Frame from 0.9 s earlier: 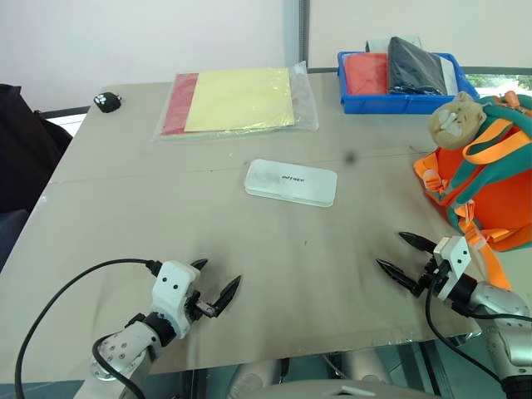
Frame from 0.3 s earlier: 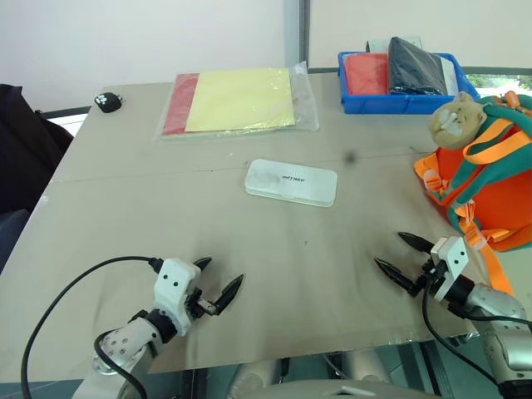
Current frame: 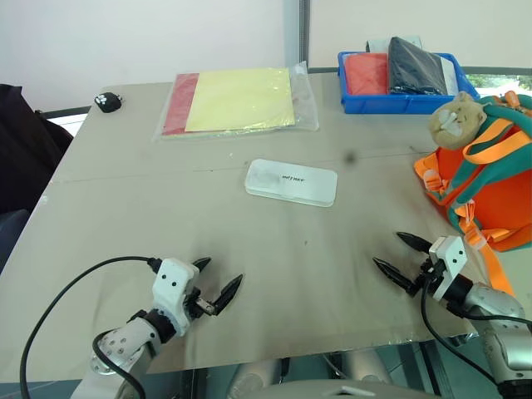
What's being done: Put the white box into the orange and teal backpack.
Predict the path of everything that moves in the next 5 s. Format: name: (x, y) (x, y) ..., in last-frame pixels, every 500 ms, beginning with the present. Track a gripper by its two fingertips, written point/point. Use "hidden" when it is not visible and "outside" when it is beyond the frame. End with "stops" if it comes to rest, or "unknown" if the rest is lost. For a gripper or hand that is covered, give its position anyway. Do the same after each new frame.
white box: (291, 183) (292, 182) (286, 183) (281, 185) (282, 188) (283, 191) (283, 194) (260, 186) (239, 167) (208, 165) (208, 139)
orange and teal backpack: (495, 173) (495, 173) (487, 167) (480, 162) (481, 163) (481, 164) (481, 163) (480, 161) (463, 154) (409, 150) (375, 149)
beige plush keychain: (456, 123) (455, 124) (443, 119) (433, 115) (433, 116) (434, 117) (434, 117) (432, 115) (413, 113) (347, 112) (323, 132)
left gripper: (211, 258)/(244, 273) (199, 220)/(229, 227) (226, 183)/(242, 180) (254, 172)/(262, 164) (261, 181)/(268, 173) (268, 190)/(274, 181) (267, 196)/(272, 190) (245, 191)/(249, 185) (226, 174)/(230, 168) (199, 173)/(202, 166) (199, 153)/(202, 146)
right gripper: (372, 258)/(396, 232) (373, 226)/(383, 215) (366, 200)/(370, 196) (350, 189)/(355, 185) (339, 191)/(343, 186) (327, 192)/(332, 188) (341, 199)/(350, 193) (373, 210)/(408, 195) (384, 147)/(417, 142) (319, 146)/(331, 145) (318, 163)/(327, 160)

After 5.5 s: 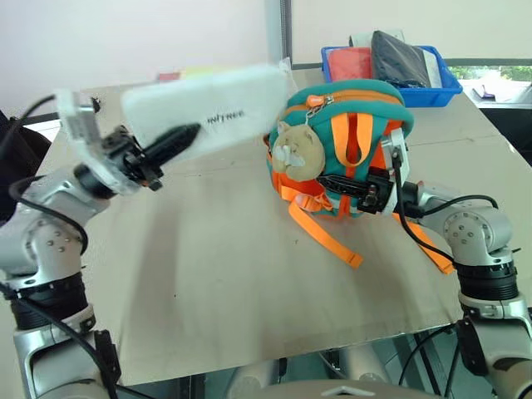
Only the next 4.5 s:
beige plush keychain: (298, 152) (300, 151) (299, 149) (301, 149) (299, 153) (300, 152) (274, 135) (231, 146) (245, 181) (259, 183)
left gripper: (199, 133)/(201, 126) (239, 138)/(243, 135) (284, 135)/(287, 138) (308, 121)/(310, 136) (290, 119)/(296, 124) (297, 133)/(326, 155) (279, 126)/(295, 129) (234, 137)/(246, 140) (240, 180)/(253, 187) (221, 218)/(243, 236)
right gripper: (317, 179)/(322, 176) (315, 178)/(321, 175) (311, 177)/(317, 174) (309, 177)/(315, 174) (310, 178)/(316, 174) (309, 177)/(315, 174) (308, 175)/(314, 172) (307, 169)/(313, 166) (312, 172)/(319, 167) (340, 212)/(355, 189)

